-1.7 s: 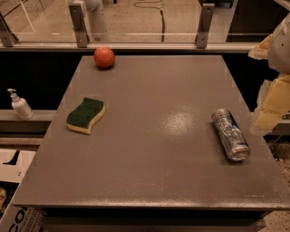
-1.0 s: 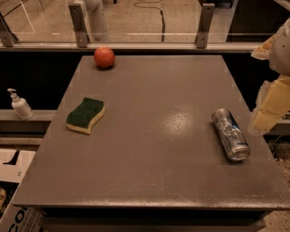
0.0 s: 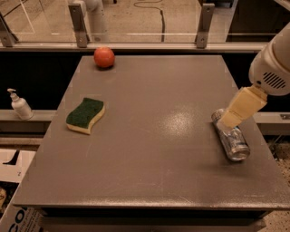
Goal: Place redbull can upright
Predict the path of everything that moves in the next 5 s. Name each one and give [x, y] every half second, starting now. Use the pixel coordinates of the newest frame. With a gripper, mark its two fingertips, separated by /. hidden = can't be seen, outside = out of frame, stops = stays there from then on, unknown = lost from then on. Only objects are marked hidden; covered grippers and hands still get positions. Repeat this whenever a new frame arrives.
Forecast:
robot gripper with yellow fingers: [220, 127]/[258, 69] [210, 125]/[258, 76] [201, 122]/[258, 82] [197, 118]/[258, 83] [196, 118]/[258, 85] [196, 120]/[259, 92] [194, 123]/[258, 103] [192, 127]/[257, 114] [200, 130]/[249, 120] [211, 131]/[241, 124] [214, 128]/[239, 121]

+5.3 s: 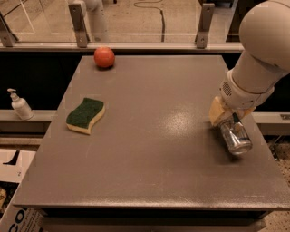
silver and blue Red Bull can: [232, 127] [224, 115] [213, 100] [198, 89] [190, 84] [181, 81] [163, 76] [156, 73] [155, 73] [156, 72] [157, 71]
robot gripper with yellow fingers: [214, 124]/[240, 118] [206, 108]/[230, 104] [194, 91]/[217, 89] [181, 80]/[201, 78] [174, 75]/[193, 73] [166, 71]/[183, 69] [150, 64]/[164, 62] [144, 61]/[156, 58] [143, 61]/[154, 58] [146, 60]/[157, 56] [147, 60]/[159, 54]

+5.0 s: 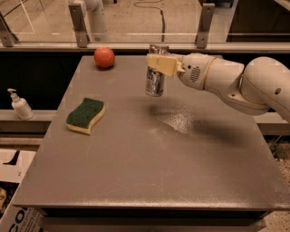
silver and blue Red Bull can: [157, 71] [157, 69] [157, 69] [158, 70] [160, 74] [163, 77] [166, 83] [168, 87] stops
robot gripper with yellow fingers: [147, 60]/[159, 54] [146, 62]/[160, 53] [146, 63]/[161, 52] [146, 66]/[161, 53] [149, 71]/[164, 57] [152, 75]/[166, 61] [156, 82]/[169, 66] [158, 85]/[171, 70] [159, 87]/[173, 72] [156, 105]/[182, 68] [159, 109]/[189, 64]

